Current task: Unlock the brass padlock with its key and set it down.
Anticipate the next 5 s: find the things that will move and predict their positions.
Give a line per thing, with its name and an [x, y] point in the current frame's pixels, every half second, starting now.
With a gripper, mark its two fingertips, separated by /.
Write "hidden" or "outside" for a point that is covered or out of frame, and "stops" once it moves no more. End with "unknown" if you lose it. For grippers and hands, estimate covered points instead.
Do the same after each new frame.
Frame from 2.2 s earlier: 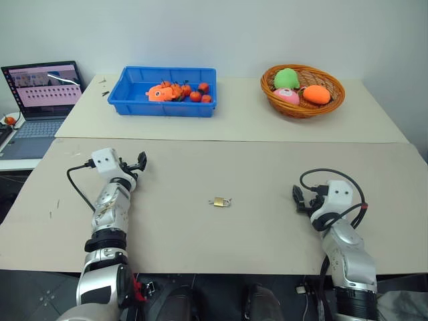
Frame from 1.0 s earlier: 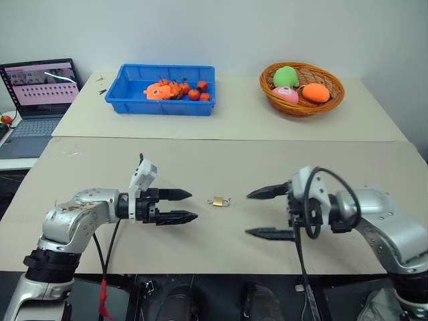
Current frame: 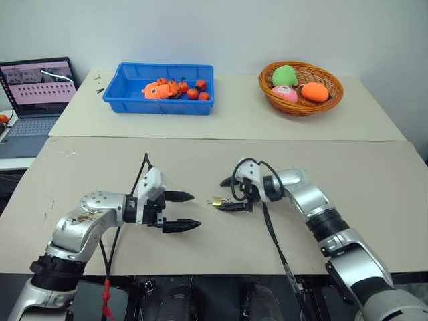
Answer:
brass padlock: [220, 201] [220, 201] [220, 201] [225, 201] [234, 198] [244, 186] [239, 181] [235, 179] [232, 178] [230, 183] [230, 184]
small silver key: [210, 201] [210, 201] [210, 201] [214, 201] [223, 199] [232, 185] [227, 180] [222, 178] [219, 177] [217, 183] [217, 184]
left gripper: [195, 197]/[202, 223] [195, 196]/[202, 221] [195, 194]/[202, 220] [195, 192]/[203, 217] [198, 189]/[206, 213] [206, 184]/[214, 203] [215, 183]/[215, 184] [213, 172]/[214, 178] [219, 176]/[220, 183] [220, 180]/[219, 184] [220, 180]/[219, 184]
right gripper: [219, 185]/[216, 208] [217, 189]/[213, 208] [216, 192]/[213, 207] [219, 195]/[217, 206] [228, 193]/[226, 203] [238, 179]/[236, 190] [233, 175]/[230, 187] [229, 172]/[226, 185] [225, 170]/[223, 184] [223, 175]/[221, 190] [223, 177]/[221, 192]

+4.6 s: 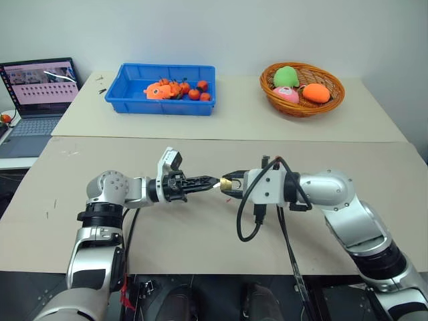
left gripper: [219, 180]/[218, 183] [220, 181]/[219, 184] [220, 182]/[219, 185] [220, 182]/[218, 186] [219, 180]/[218, 187] [218, 179]/[217, 187] [222, 185]/[222, 190] [225, 190]/[226, 193] [223, 189]/[224, 191] [221, 186]/[220, 188] [218, 182]/[217, 184]

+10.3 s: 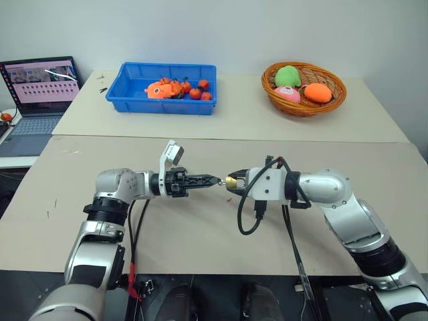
brass padlock: [235, 183] [235, 182] [235, 181] [235, 181] [235, 181] [234, 182] [229, 183] [226, 183] stops
small silver key: [222, 183] [222, 182] [222, 181] [223, 181] [222, 181] [221, 182] [215, 184] [212, 184] stops
left gripper: [221, 179]/[221, 181] [220, 175]/[220, 177] [219, 169]/[219, 171] [218, 166]/[218, 168] [217, 174]/[217, 176] [213, 173]/[214, 177] [203, 158]/[207, 169] [200, 161]/[205, 174] [201, 167]/[205, 179] [207, 171]/[210, 182] [209, 176]/[209, 178]
right gripper: [228, 175]/[227, 189] [228, 175]/[227, 189] [229, 174]/[227, 188] [229, 173]/[227, 187] [229, 174]/[227, 188] [228, 175]/[226, 189] [222, 175]/[221, 190] [218, 176]/[217, 191] stops

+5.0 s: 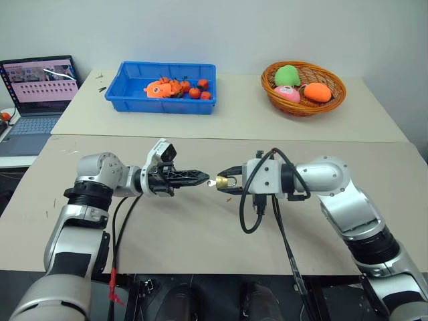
brass padlock: [225, 182] [226, 181] [227, 181] [227, 181] [228, 181] [228, 181] [237, 176] [243, 171] [243, 171] [232, 181] [229, 184]
small silver key: [211, 183] [212, 183] [213, 182] [213, 182] [214, 181] [215, 181] [224, 176] [230, 171] [230, 172] [219, 182] [215, 185]
left gripper: [209, 176]/[209, 178] [205, 183]/[205, 185] [207, 180]/[209, 189] [215, 173]/[215, 183] [215, 177]/[216, 183] [217, 182]/[217, 184] [227, 176]/[227, 178] [233, 171]/[233, 173] [234, 169]/[234, 171] [226, 172]/[225, 175] [223, 175]/[221, 180]
right gripper: [217, 175]/[217, 189] [218, 174]/[217, 189] [219, 174]/[218, 189] [219, 174]/[219, 189] [220, 174]/[219, 188] [221, 173]/[220, 188] [230, 169]/[229, 182] [236, 164]/[235, 177] [236, 164]/[235, 178] [226, 173]/[224, 188] [221, 177]/[220, 191]

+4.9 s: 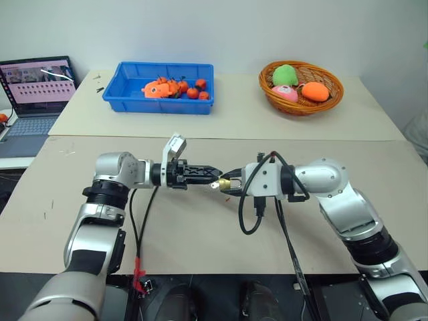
brass padlock: [229, 184] [229, 184] [230, 183] [231, 183] [232, 182] [233, 181] [231, 182] [229, 183] [229, 183] [233, 181] [235, 173]
small silver key: [215, 185] [216, 184] [217, 184] [218, 183] [219, 182] [220, 182] [218, 183] [216, 183] [216, 183] [219, 182] [221, 175]
left gripper: [223, 173]/[220, 179] [225, 181]/[222, 185] [224, 181]/[224, 183] [226, 181]/[225, 182] [227, 180]/[226, 182] [228, 180]/[227, 182] [226, 180]/[225, 182] [224, 181]/[223, 183] [224, 181]/[223, 183] [227, 180]/[226, 182] [229, 172]/[227, 175]
right gripper: [221, 177]/[220, 191] [221, 177]/[220, 191] [222, 176]/[221, 191] [223, 176]/[222, 190] [224, 175]/[223, 189] [222, 170]/[221, 194] [242, 169]/[240, 197] [258, 175]/[255, 196] [253, 192]/[252, 194] [258, 186]/[256, 189] [244, 187]/[242, 190]

